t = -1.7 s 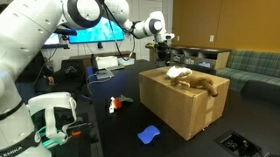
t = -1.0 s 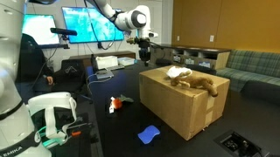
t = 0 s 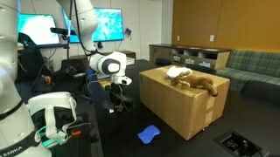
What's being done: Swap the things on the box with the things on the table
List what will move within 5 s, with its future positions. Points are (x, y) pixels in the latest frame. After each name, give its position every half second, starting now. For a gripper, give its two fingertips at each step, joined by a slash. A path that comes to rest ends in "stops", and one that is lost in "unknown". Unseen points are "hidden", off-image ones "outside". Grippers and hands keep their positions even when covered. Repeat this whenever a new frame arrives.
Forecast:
dark gray block: (112, 106) (115, 111) (117, 114) (118, 114) stops
gripper: (115, 110)/(112, 107) (115, 117)/(112, 113) (121, 117)/(119, 113) (122, 114)/(119, 108) (122, 102)/(118, 96) (116, 96)/(111, 91) (112, 98)/(106, 93) (114, 100)/(107, 96) (117, 103)/(110, 100) (118, 104)/(114, 102) (118, 103)/(117, 103)

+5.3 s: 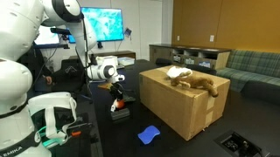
orange plush vegetable with green leaves: (121, 102) (126, 87) (131, 71) (143, 61) (152, 64) (157, 66) (161, 68) stops
gripper: (118, 102)/(117, 102) (121, 89)/(120, 89) (129, 69)/(128, 69) (140, 58)/(139, 58) (151, 63)/(151, 63) (161, 69)/(160, 69) (162, 68)/(161, 67) (162, 60)/(158, 58) (149, 54)/(146, 53) (129, 57)/(129, 55) (106, 61)/(110, 59)

